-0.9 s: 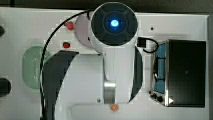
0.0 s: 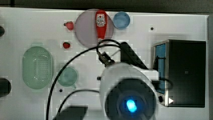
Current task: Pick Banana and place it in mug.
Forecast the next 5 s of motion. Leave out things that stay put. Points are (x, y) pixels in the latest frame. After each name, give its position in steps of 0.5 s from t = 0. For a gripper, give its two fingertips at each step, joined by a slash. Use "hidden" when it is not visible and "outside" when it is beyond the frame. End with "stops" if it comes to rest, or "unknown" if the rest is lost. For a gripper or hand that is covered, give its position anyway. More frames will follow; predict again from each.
yellow peeled banana: hidden hidden (106, 74) hidden hidden hidden hidden hidden (119, 80) hidden (60, 76)
gripper: (123, 78)/(108, 60) (121, 78)/(107, 70) (122, 75)/(108, 73) (120, 76)/(107, 74) (119, 72)/(107, 71) (114, 72)/(108, 72) (118, 71)/(112, 70) (124, 73)/(116, 72) (119, 81)/(108, 78) (76, 82)/(67, 79) (57, 78)/(50, 76)

